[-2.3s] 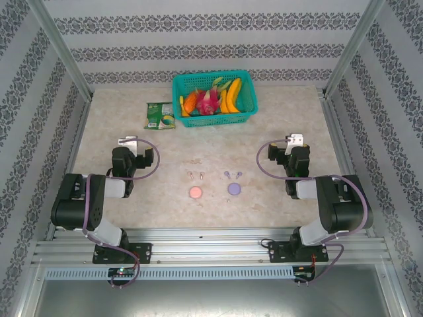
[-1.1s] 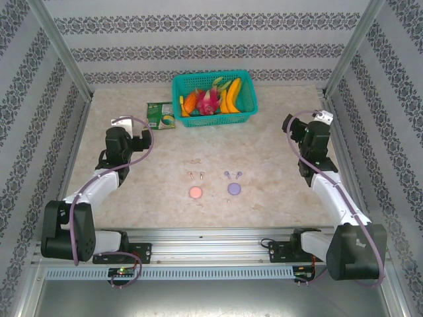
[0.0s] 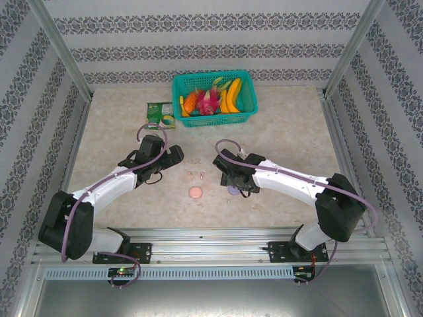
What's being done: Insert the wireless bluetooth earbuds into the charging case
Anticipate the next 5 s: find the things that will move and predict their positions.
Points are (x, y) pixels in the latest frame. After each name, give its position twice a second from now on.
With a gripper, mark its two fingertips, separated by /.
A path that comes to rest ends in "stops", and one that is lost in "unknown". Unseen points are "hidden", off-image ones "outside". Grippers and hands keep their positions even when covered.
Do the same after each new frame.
robot's left gripper: (159, 162)/(179, 154) (165, 162)/(185, 153) (169, 159)/(189, 150) (172, 159)/(193, 151) (173, 159)/(193, 151) stops
robot's right gripper: (230, 180)/(251, 184) (226, 184)/(245, 189) (229, 189)/(246, 193) (228, 187)/(245, 192) (231, 187)/(246, 194) (234, 189)/(246, 195) (231, 189)/(245, 196) (232, 191)/(243, 196) (223, 192)/(235, 191) (220, 194)/(238, 194) (220, 189)/(237, 194)

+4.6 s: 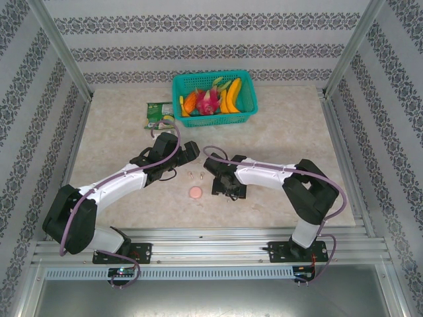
robot's left gripper: (176, 158)/(195, 149) (176, 158)/(195, 149) (176, 158)/(195, 149) (176, 157)/(196, 149) (177, 157)/(197, 149) (184, 154)/(202, 148) (210, 151)/(225, 147) (227, 148)/(238, 146) (233, 147)/(241, 145) (236, 147)/(242, 146) (238, 145)/(240, 145)
robot's right gripper: (220, 192)/(237, 195) (221, 189)/(237, 194) (222, 190)/(237, 194) (223, 189)/(236, 193) (225, 187)/(235, 191) (242, 160)/(251, 166) (243, 142)/(249, 151) (239, 138)/(243, 148) (237, 138)/(241, 148) stops

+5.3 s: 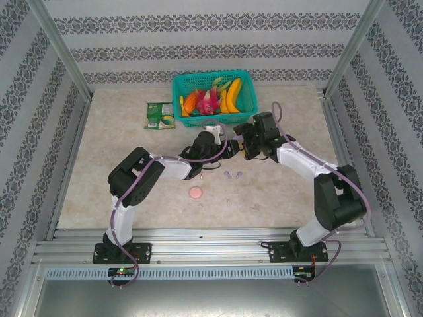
purple round charging case: (238, 141) (228, 135) (229, 143) (229, 142) (229, 141) (228, 140) (228, 138) (227, 139) hidden hidden hidden
robot's left gripper: (237, 145)/(240, 145) (227, 140)/(229, 140) (228, 147)/(230, 148) (229, 147)/(230, 147) (228, 146)/(229, 146) (228, 145)/(229, 145) (226, 143)/(228, 143) (225, 143)/(227, 143) (224, 143)/(226, 143) (224, 142)/(226, 143) (221, 142)/(226, 144)
robot's right gripper: (236, 133)/(242, 149) (251, 135)/(260, 148) (238, 136)/(248, 142) (235, 145)/(244, 150) (236, 146)/(244, 151) (240, 143)/(249, 150) (236, 135)/(241, 151) (225, 130)/(228, 144) (223, 131)/(225, 140) stops

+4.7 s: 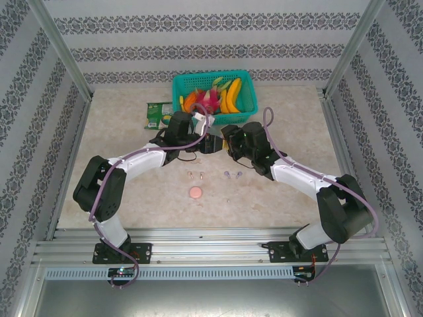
robot's left gripper: (222, 143)/(226, 144) (221, 142)/(225, 143) (223, 141)/(225, 141) (219, 138)/(220, 138) (219, 140)/(221, 140) (220, 140)/(221, 141) (219, 139)/(221, 139) stops
robot's right gripper: (223, 131)/(225, 141) (223, 133)/(225, 142) (223, 131)/(226, 141) (249, 122)/(255, 136) (233, 140)/(245, 145) (226, 140)/(237, 144) (229, 141)/(239, 145) (232, 144)/(240, 149) (230, 140)/(236, 143) stops

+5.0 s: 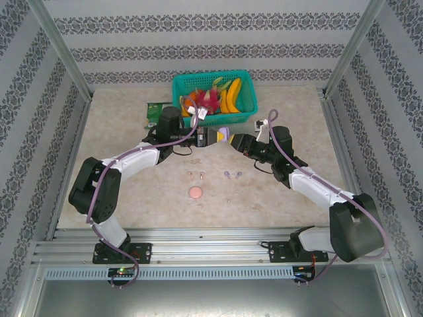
robot's left gripper: (221, 136)/(222, 136) (221, 136)/(222, 137) (222, 137)/(223, 137) (222, 137)/(223, 137) (222, 137)/(224, 137) (222, 136)/(224, 137) (222, 136)/(224, 136) (216, 136)/(225, 138) (207, 121)/(218, 127) (209, 133)/(216, 138) (211, 138)/(216, 141)
robot's right gripper: (229, 139)/(234, 143) (228, 140)/(233, 143) (227, 141)/(231, 144) (227, 139)/(230, 141) (227, 138)/(230, 140) (228, 138)/(229, 138) (228, 138)/(228, 138) (229, 136)/(229, 136) (232, 131)/(232, 131) (227, 137)/(227, 137) (223, 136)/(223, 136)

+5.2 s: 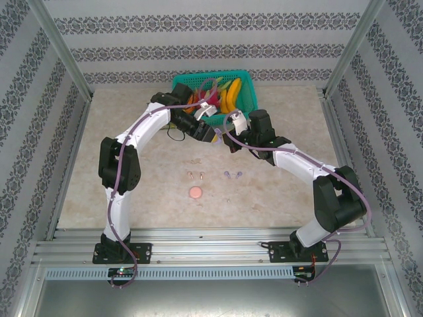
purple round charging case: (217, 136) (217, 135) (217, 135) (215, 134) (211, 132) (206, 130) (204, 137) stops
robot's left gripper: (212, 139)/(216, 141) (214, 140)/(216, 141) (214, 139)/(217, 140) (215, 138)/(217, 139) (215, 138)/(216, 139) (204, 133)/(207, 136) (203, 139)/(206, 142) stops
robot's right gripper: (223, 136)/(223, 136) (222, 134)/(222, 134) (222, 135)/(222, 134) (222, 134)/(222, 134) (233, 128)/(241, 126) (246, 150)/(255, 153) (243, 172)/(252, 177) (242, 172)/(251, 177) (242, 173)/(250, 178) (238, 173)/(246, 178) (237, 174)/(244, 178)

